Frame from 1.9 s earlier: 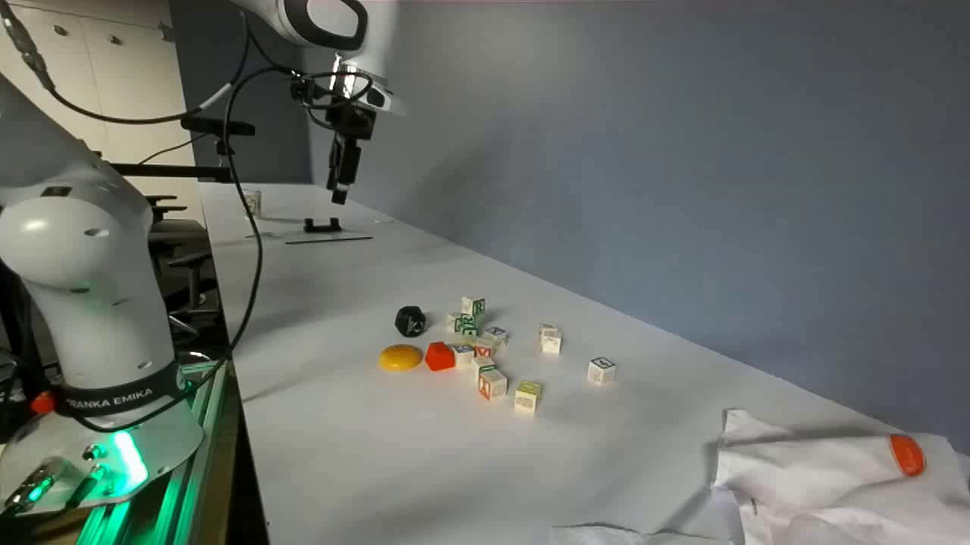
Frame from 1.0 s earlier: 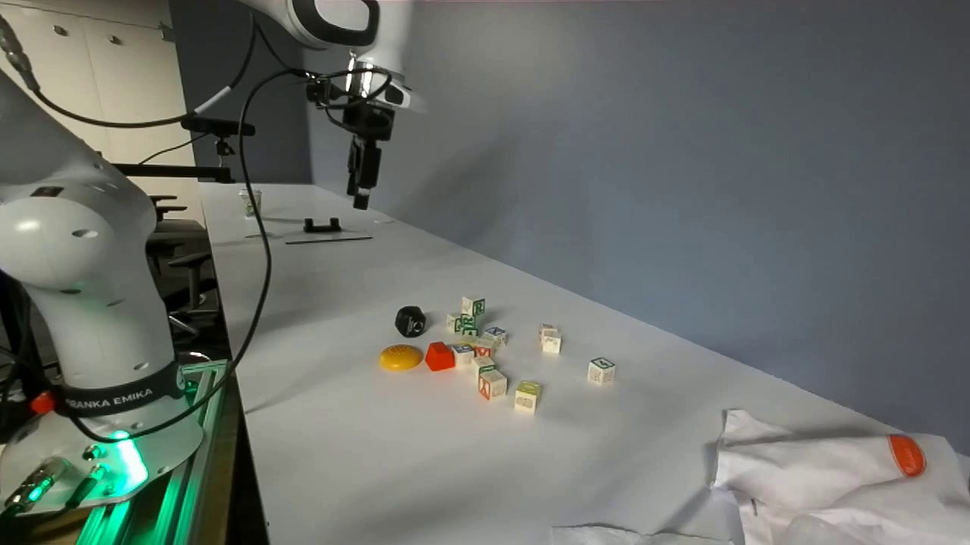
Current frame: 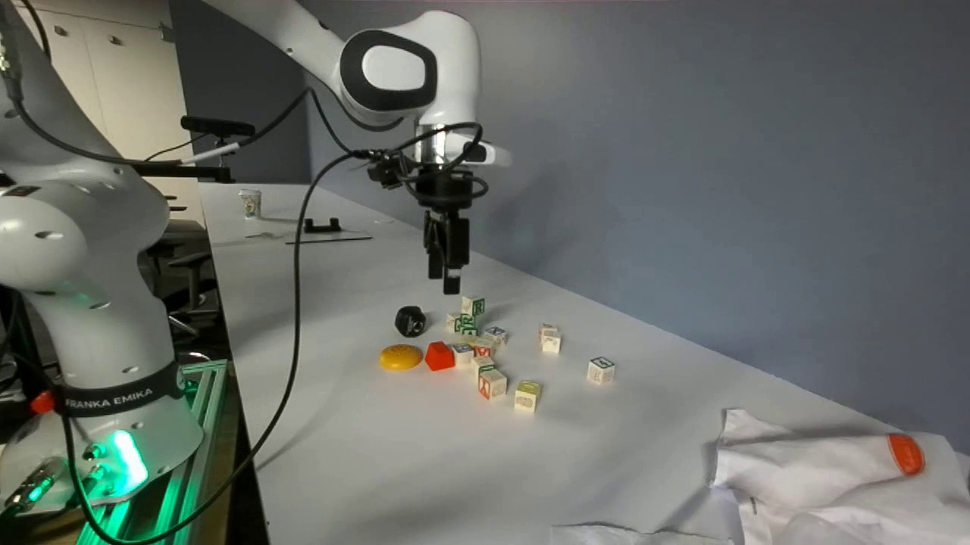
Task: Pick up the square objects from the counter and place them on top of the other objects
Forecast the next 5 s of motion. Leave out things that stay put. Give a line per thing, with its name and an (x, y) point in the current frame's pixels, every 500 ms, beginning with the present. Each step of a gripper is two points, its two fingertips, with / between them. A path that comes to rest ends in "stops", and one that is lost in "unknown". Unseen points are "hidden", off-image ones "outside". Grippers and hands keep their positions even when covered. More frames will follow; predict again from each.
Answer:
wooden block with orange letter A: (493, 385) (493, 385) (493, 385) (493, 385) (493, 385) (493, 385) (493, 385) (493, 385) (495, 387) (501, 376) (511, 327)
gripper: (452, 291)/(437, 278) (456, 303)/(441, 288) (468, 333)/(448, 311) (486, 363)/(459, 336) (498, 363)/(465, 339) (499, 376)/(462, 352) (503, 384)/(468, 362) (507, 391)/(477, 371) (503, 393)/(484, 379) (500, 392)/(487, 382) (513, 330)/(499, 325)

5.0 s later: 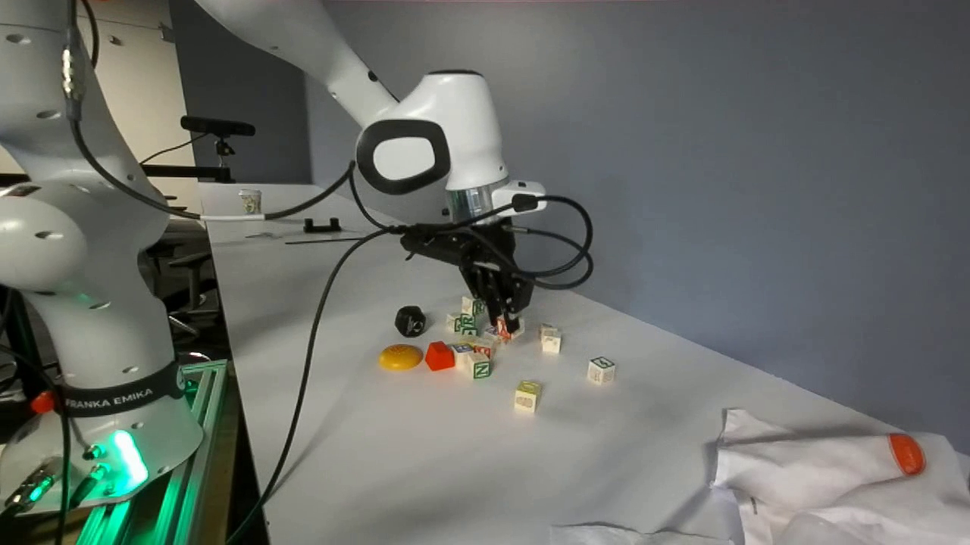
wooden block with orange letter A: (511, 327) (480, 272) (465, 266) (462, 274) (465, 281) (472, 287) stops
gripper: (513, 330)/(499, 325) (484, 273)/(470, 270) (470, 270)/(455, 266) (467, 277)/(453, 273) (472, 285)/(458, 280) (478, 289)/(465, 285) (478, 291)/(465, 287) (483, 290)/(461, 284) (485, 286)/(450, 275) (463, 261)/(429, 247) (483, 280)/(454, 263)

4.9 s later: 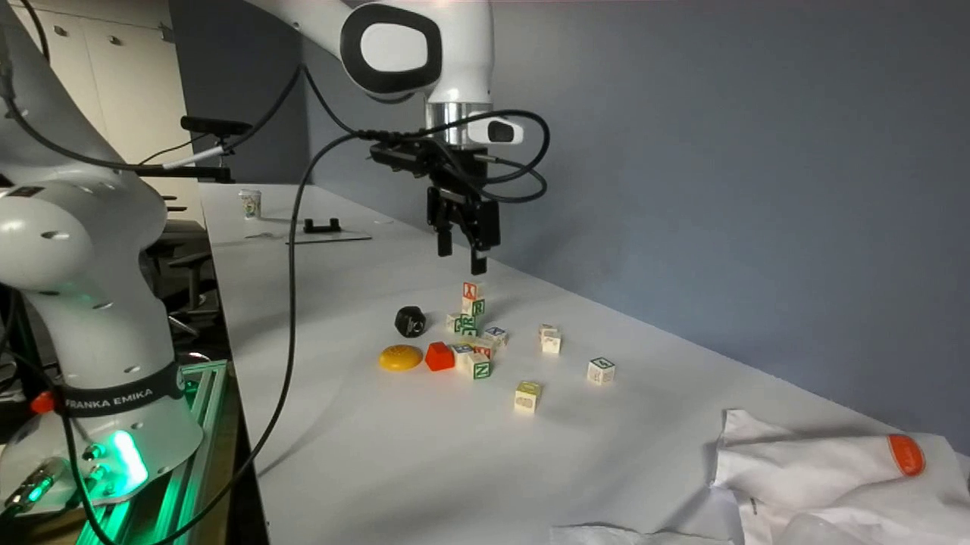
wooden block with yellow top: (527, 397) (527, 397) (527, 397) (527, 397) (527, 397) (527, 397) (528, 392) (529, 388) (515, 317) (492, 260) (464, 246)
gripper: (479, 273)/(448, 257) (499, 355)/(483, 330) (493, 397)/(494, 368) (503, 402)/(506, 372) (521, 412)/(527, 379) (528, 409)/(535, 385) (524, 406)/(531, 387) (528, 396)/(531, 385) (530, 314)/(526, 305) (494, 258)/(486, 251) (470, 253)/(461, 245)

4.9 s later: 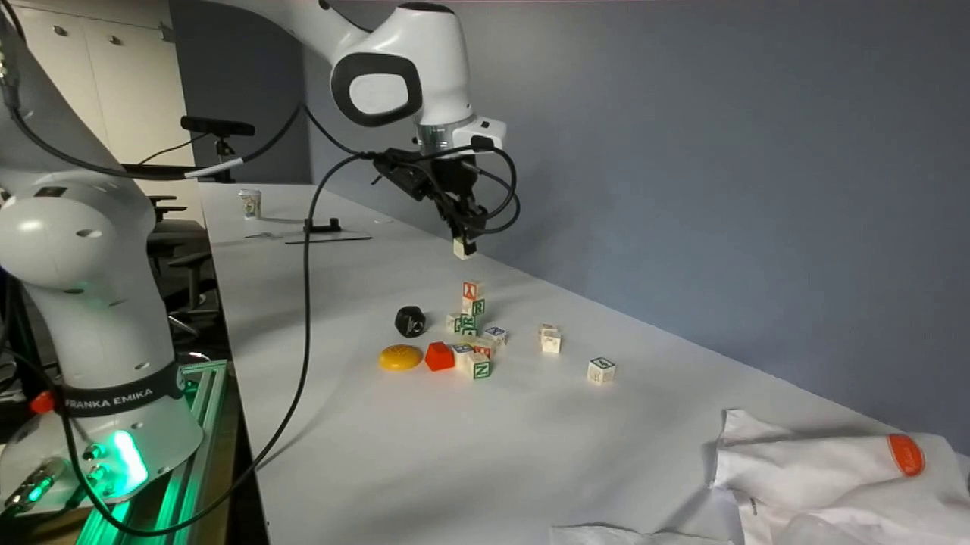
wooden block with yellow top: (464, 247) (466, 244) (468, 241) (467, 248) (468, 254) (470, 259) (471, 265) stops
gripper: (471, 252)/(461, 245) (471, 248)/(461, 242) (475, 245)/(463, 239) (477, 254)/(465, 249) (476, 258)/(464, 253) (477, 265)/(465, 261) (481, 270)/(468, 266) (478, 276)/(465, 272) (481, 274)/(468, 270) (484, 276)/(466, 270) (488, 271)/(454, 260)

